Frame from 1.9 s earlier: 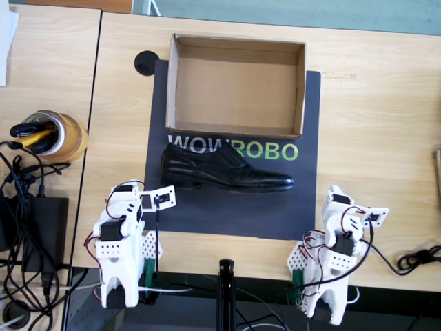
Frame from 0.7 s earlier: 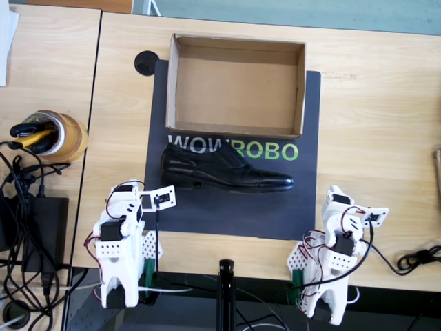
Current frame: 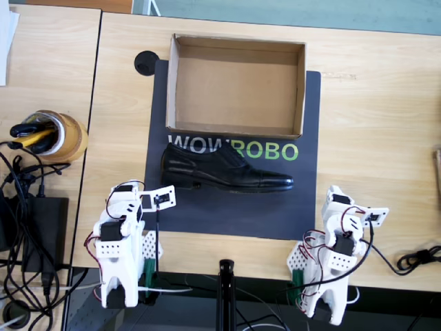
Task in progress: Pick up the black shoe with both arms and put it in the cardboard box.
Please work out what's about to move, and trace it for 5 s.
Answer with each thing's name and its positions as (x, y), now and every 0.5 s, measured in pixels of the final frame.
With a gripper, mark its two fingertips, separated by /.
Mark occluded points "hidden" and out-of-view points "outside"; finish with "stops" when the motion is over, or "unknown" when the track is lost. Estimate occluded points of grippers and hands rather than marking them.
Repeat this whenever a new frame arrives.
robot's left gripper: (139, 176)/(139, 176) (139, 176)/(139, 176) (138, 176)/(138, 176) (137, 173)/(137, 173) (129, 163)/(129, 163) (143, 160)/(143, 160) (167, 170)/(167, 170) (175, 175)/(172, 194) (181, 179)/(175, 207) (183, 183)/(174, 213) (183, 175)/(175, 204)
robot's right gripper: (335, 190)/(335, 190) (335, 190)/(335, 190) (336, 188)/(336, 188) (350, 183)/(350, 183) (346, 180)/(346, 180) (335, 183)/(335, 183) (317, 190)/(317, 190) (313, 189)/(309, 179) (297, 189)/(289, 174) (287, 187)/(278, 170) (284, 185)/(274, 167)

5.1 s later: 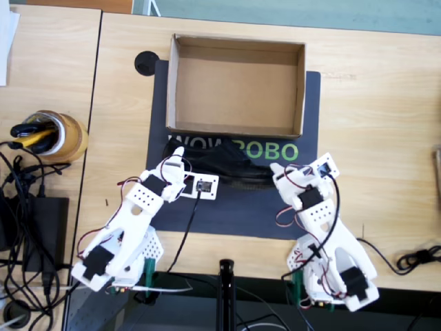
black leather shoe: (225, 165) (225, 165) (224, 153) (223, 128) (226, 115) (229, 105) (230, 101) stops
robot's left gripper: (184, 174)/(176, 202) (185, 169)/(177, 195) (184, 159)/(175, 182) (174, 131)/(172, 151) (180, 108)/(178, 126) (184, 101)/(182, 120) (185, 101)/(182, 120) (180, 109)/(178, 136) (181, 114)/(179, 132) (156, 136)/(156, 136) (133, 165)/(133, 165)
robot's right gripper: (284, 185)/(275, 169) (284, 186)/(277, 174) (288, 176)/(282, 165) (295, 150)/(292, 139) (297, 130)/(295, 120) (295, 122)/(294, 113) (295, 120)/(294, 111) (300, 124)/(297, 95) (302, 127)/(299, 97) (318, 138)/(318, 138) (356, 171)/(356, 171)

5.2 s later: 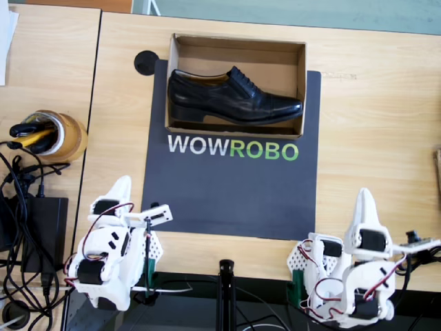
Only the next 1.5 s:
robot's left gripper: (129, 170)/(129, 170) (131, 169)/(131, 169) (139, 171)/(139, 171) (141, 171)/(141, 171)
robot's right gripper: (360, 183)/(360, 183) (354, 187)/(354, 187) (336, 181)/(336, 181) (331, 184)/(331, 184)

